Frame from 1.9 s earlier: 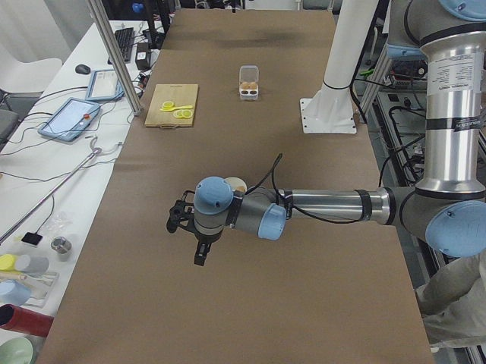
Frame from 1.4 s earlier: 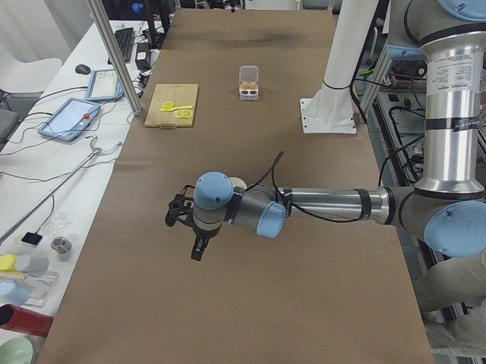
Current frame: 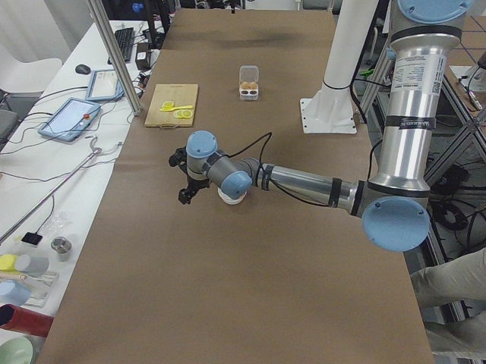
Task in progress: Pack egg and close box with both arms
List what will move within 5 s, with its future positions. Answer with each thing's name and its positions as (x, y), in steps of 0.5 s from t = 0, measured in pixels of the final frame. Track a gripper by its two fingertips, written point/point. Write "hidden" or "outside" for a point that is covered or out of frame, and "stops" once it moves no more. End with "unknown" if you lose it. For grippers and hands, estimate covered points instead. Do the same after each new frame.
robot's left gripper: (188, 203)/(206, 188) (190, 198)/(208, 184) (194, 194)/(213, 182) (205, 191)/(223, 181) (214, 191)/(231, 181) (217, 192)/(232, 184) (220, 193)/(235, 185) (224, 195)/(239, 187) (227, 195)/(243, 187) stops

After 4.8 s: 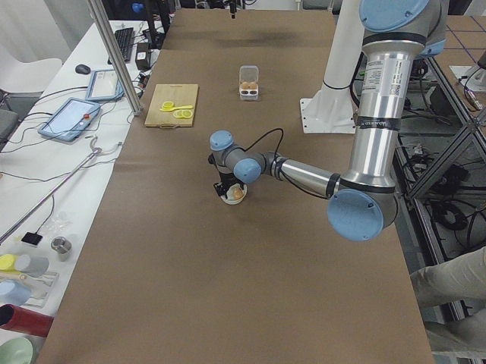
brown egg: (237, 193) (236, 194) (235, 194) (238, 187) (240, 176) (236, 148) (232, 127) hidden hidden hidden hidden
robot's left gripper: (226, 198)/(241, 190) (228, 199)/(241, 192) (229, 200)/(240, 194) (232, 196)/(241, 191) (235, 182)/(244, 176) (228, 156)/(236, 150) (230, 125)/(236, 118) (235, 107)/(240, 100) (239, 96)/(244, 89) (245, 86)/(249, 79) (251, 87)/(256, 80)

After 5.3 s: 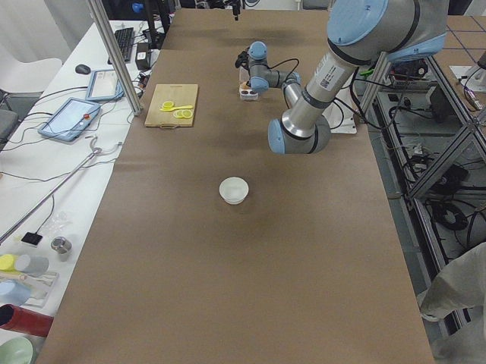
robot's left gripper: (251, 87)/(256, 80) (249, 86)/(253, 80) (247, 87)/(251, 81) (245, 91)/(249, 84) (244, 90)/(249, 84) (242, 91)/(250, 79) (235, 93)/(243, 80) (212, 107)/(222, 92) (192, 127)/(203, 111) (182, 160)/(196, 143) (176, 203)/(192, 185)

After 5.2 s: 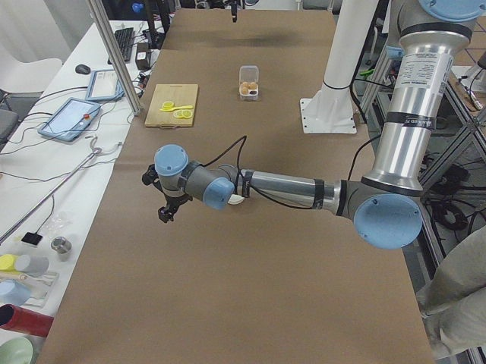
robot's left gripper: (172, 219)/(189, 201) (180, 246)/(198, 225) (192, 262)/(209, 240) (195, 267)/(212, 244) (194, 267)/(211, 244) (193, 267)/(209, 244) (194, 269)/(211, 245) (203, 269)/(219, 245) (204, 270)/(221, 247) (201, 271)/(219, 248) (198, 270)/(216, 247)
robot's right gripper: (235, 23)/(235, 21) (236, 28)/(236, 29) (233, 39)/(232, 39) (232, 52)/(232, 52) (236, 63)/(236, 63) (242, 70)/(242, 70) (245, 73)/(245, 73) (242, 71)/(242, 71) (231, 61)/(231, 61) (222, 45)/(223, 43) (223, 29)/(224, 26)

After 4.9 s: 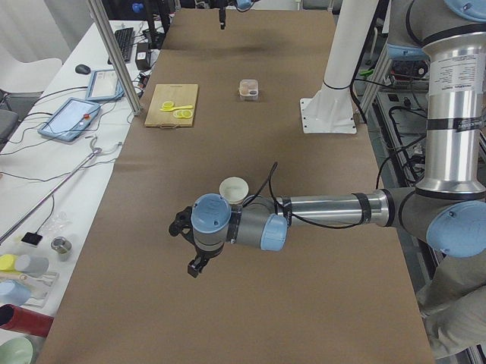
robot's left gripper: (199, 270)/(217, 247) (195, 267)/(213, 244) (192, 265)/(211, 242) (194, 270)/(212, 246) (197, 284)/(214, 259) (197, 287)/(213, 261) stops
robot's right gripper: (223, 30)/(224, 28) (226, 22)/(228, 18) (230, 18)/(231, 12) (233, 15)/(234, 7) (233, 14)/(234, 6) (234, 12)/(235, 4) (239, 11)/(240, 3) stops

